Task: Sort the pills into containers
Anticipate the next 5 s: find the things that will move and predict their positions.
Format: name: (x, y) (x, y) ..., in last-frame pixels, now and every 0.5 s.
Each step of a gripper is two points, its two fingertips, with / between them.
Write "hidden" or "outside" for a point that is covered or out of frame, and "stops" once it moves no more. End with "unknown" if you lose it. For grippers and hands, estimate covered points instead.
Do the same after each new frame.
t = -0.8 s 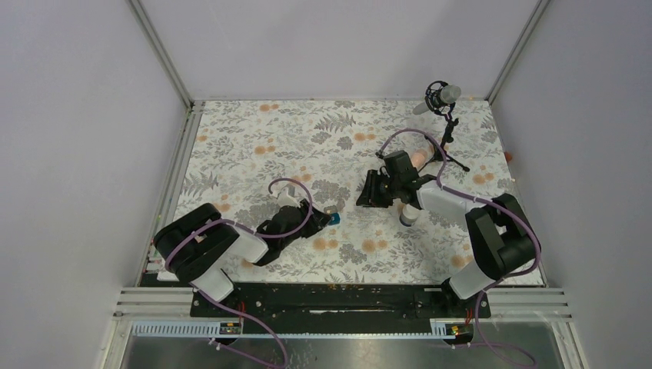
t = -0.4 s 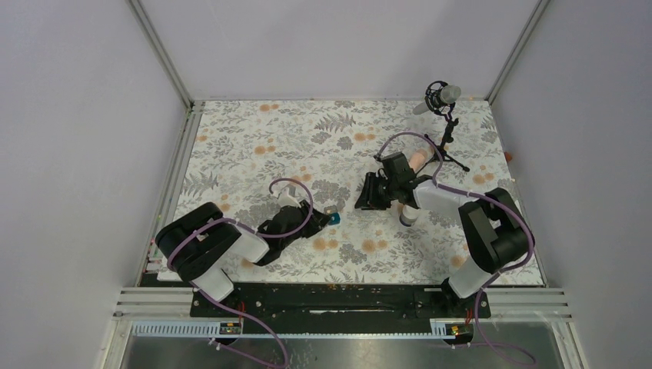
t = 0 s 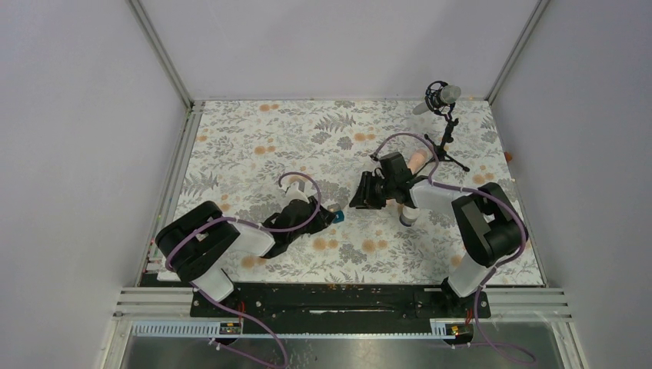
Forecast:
robot's left gripper: (330, 217)/(335, 216) (332, 217)/(337, 216) (332, 217)/(337, 215) (326, 219)/(336, 217) (323, 217)/(337, 212) (324, 215)/(331, 212) (325, 216)/(330, 214) (322, 214)/(327, 210) stops
robot's right gripper: (350, 205)/(356, 206) (343, 206)/(350, 207) (339, 205)/(348, 208) (339, 207)/(348, 209) (339, 208)/(347, 210) (337, 208)/(346, 210) stops

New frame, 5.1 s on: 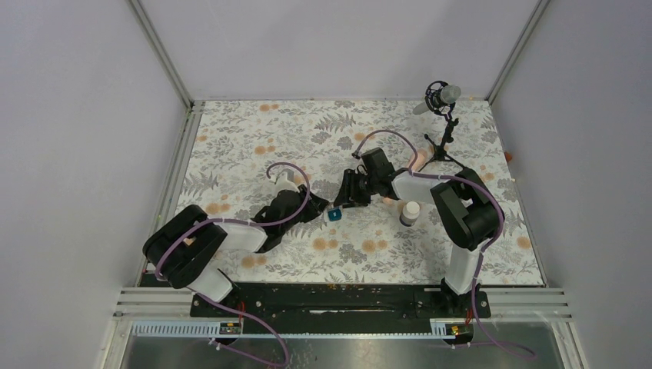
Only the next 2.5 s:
robot's left gripper: (323, 204)/(327, 201) (325, 206)/(327, 205) (327, 203)/(328, 203) (314, 196)/(332, 191) (279, 182)/(307, 178) (239, 193)/(268, 188)
robot's right gripper: (335, 204)/(343, 206) (336, 206)/(343, 207) (338, 206)/(341, 206) (332, 186)/(344, 187) (386, 166)/(416, 168) (471, 187)/(508, 196)

